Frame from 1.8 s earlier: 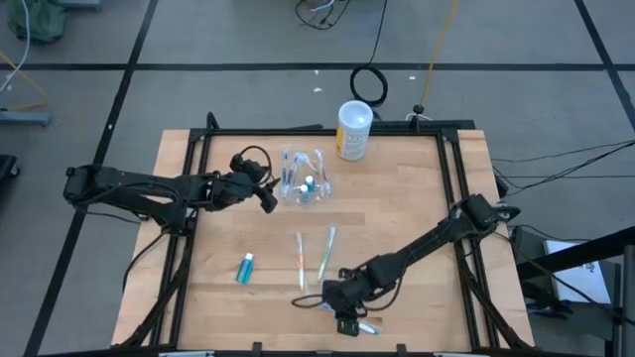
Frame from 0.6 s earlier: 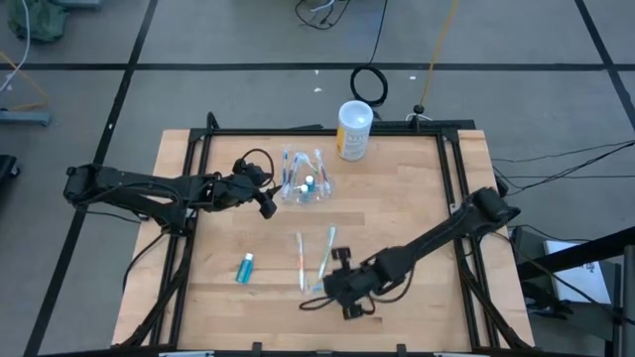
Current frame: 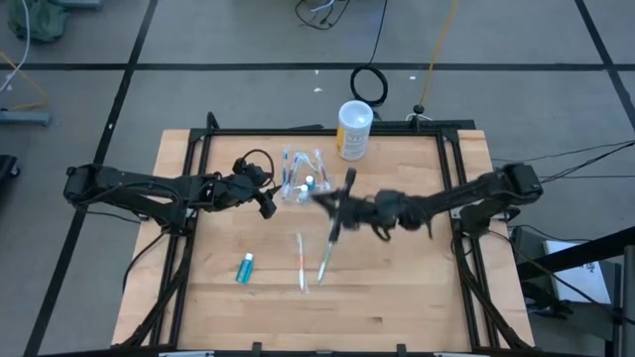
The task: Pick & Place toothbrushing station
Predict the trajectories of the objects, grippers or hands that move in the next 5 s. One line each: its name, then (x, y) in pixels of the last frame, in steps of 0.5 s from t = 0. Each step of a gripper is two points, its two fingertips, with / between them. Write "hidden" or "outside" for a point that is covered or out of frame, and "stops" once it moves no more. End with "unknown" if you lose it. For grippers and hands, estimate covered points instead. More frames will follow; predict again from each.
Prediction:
blue wrapped toothbrush: (312, 201) (325, 170) (324, 173) stops
small teal mouthwash bottle: (245, 268) (245, 268) (245, 268) (245, 268) (245, 268) (245, 268) (245, 268) (261, 249) (283, 226) (308, 202) (315, 185)
robot's left gripper: (274, 174)/(282, 185) (275, 173)/(283, 184) (275, 173)/(283, 184) (275, 173)/(283, 184) (276, 203)/(280, 214) (236, 236)/(244, 245) (243, 254)/(252, 261) (243, 255)/(248, 260) (283, 228)/(286, 232) (311, 182)/(315, 187) (318, 173)/(321, 177)
robot's right gripper: (310, 195)/(310, 195) (326, 159)/(326, 159) (325, 165)/(325, 165) (324, 174)/(324, 174) (325, 177)/(325, 177) (325, 181)/(326, 179) (323, 187)/(326, 180) (323, 187)/(326, 179) (324, 199)/(327, 191) (335, 195)/(338, 187) (335, 195)/(339, 188)

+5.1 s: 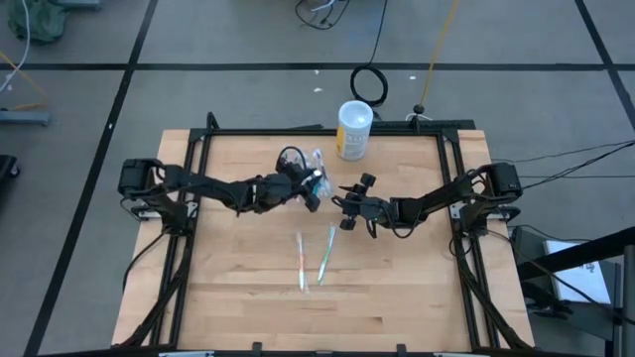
orange wrapped toothbrush: (302, 262) (302, 262) (302, 262) (302, 262) (302, 262) (302, 262) (302, 262) (303, 263) (302, 257) (301, 223) (301, 189)
robot's left gripper: (317, 171)/(321, 175) (316, 166)/(320, 170) (323, 170)/(326, 174) (320, 169)/(325, 177) (319, 168)/(325, 176) (315, 222)/(317, 228) (292, 235)/(298, 239) (299, 244)/(303, 248) (306, 241)/(306, 241) (288, 175)/(288, 175) (288, 158)/(288, 158)

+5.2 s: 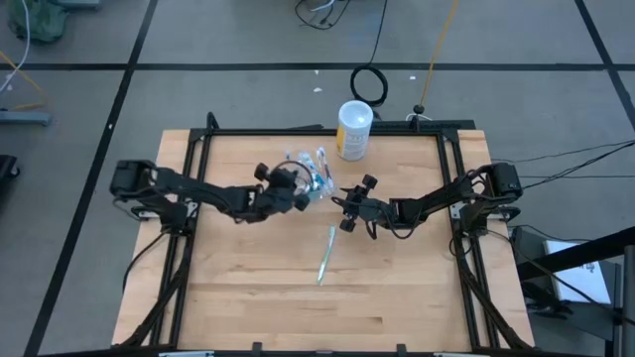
robot's left gripper: (297, 171)/(297, 171) (294, 173)/(295, 174) (292, 172)/(296, 177) (292, 169)/(300, 177) (251, 155)/(260, 161) (226, 152)/(233, 157) (229, 165)/(236, 168) (249, 182)/(255, 186) stops
robot's right gripper: (336, 197)/(340, 190) (336, 197)/(340, 190) (331, 206)/(335, 199) (329, 223)/(332, 217) (314, 262)/(315, 255) (335, 239)/(341, 234) (333, 232)/(338, 228) (334, 230)/(338, 226) (333, 230)/(338, 227) (333, 231)/(336, 228) (333, 229)/(333, 229)

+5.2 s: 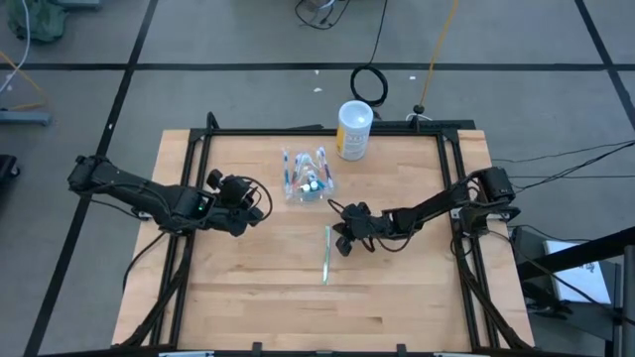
blue wrapped toothbrush: (325, 171) (325, 171) (325, 171) (325, 171) (325, 171) (325, 171) (325, 171) (325, 171) (326, 171) (328, 177) (329, 185)
green wrapped toothbrush: (326, 255) (326, 254) (327, 255) (327, 255) (331, 260) (329, 239) (323, 197) (323, 167) (324, 170) (324, 178) (324, 185)
robot's left gripper: (253, 182)/(258, 187) (253, 182)/(258, 187) (253, 182)/(258, 187) (253, 182)/(258, 187) (253, 182)/(258, 187) (253, 182)/(258, 187) (253, 182)/(258, 187) (253, 182)/(258, 187) (253, 181)/(258, 186) (261, 178)/(266, 183) (289, 168)/(294, 173)
robot's right gripper: (332, 228)/(332, 228) (329, 224)/(330, 223) (325, 238)/(330, 230) (322, 240)/(326, 230) (323, 248)/(325, 241) (321, 243)/(321, 243) (323, 182)/(323, 182) (322, 152)/(322, 152) (320, 161)/(320, 161) (337, 166)/(337, 166) (333, 176)/(333, 176)

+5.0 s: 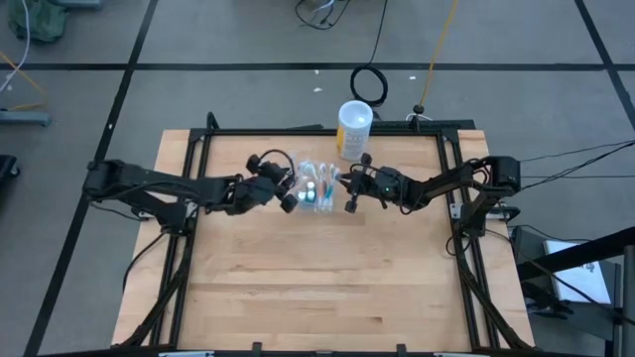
robot's left gripper: (290, 168)/(294, 173) (304, 174)/(308, 179) (309, 176)/(312, 182) (308, 173)/(308, 174) (286, 163)/(287, 163) (282, 163)/(282, 163) (279, 161)/(284, 164) (278, 164)/(284, 169) (297, 163)/(303, 169) stops
robot's right gripper: (333, 176)/(333, 176) (332, 181)/(334, 174) (343, 181)/(346, 173) stops

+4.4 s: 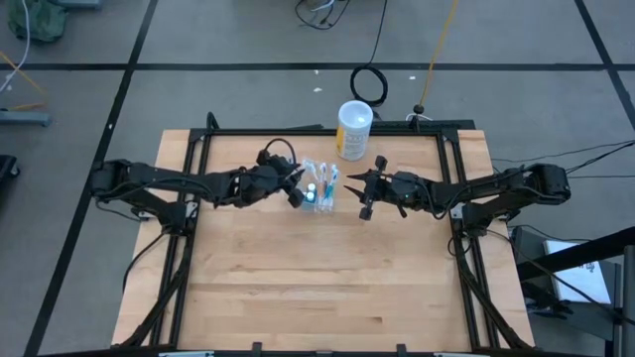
robot's left gripper: (300, 165)/(305, 170) (301, 166)/(301, 166) (299, 166)/(300, 167) (299, 164)/(303, 169) (302, 163)/(305, 167) (299, 164)/(299, 164) (285, 165)/(285, 165) (283, 163)/(285, 166) (293, 159)/(298, 165) (308, 156)/(312, 162) (308, 158)/(312, 163)

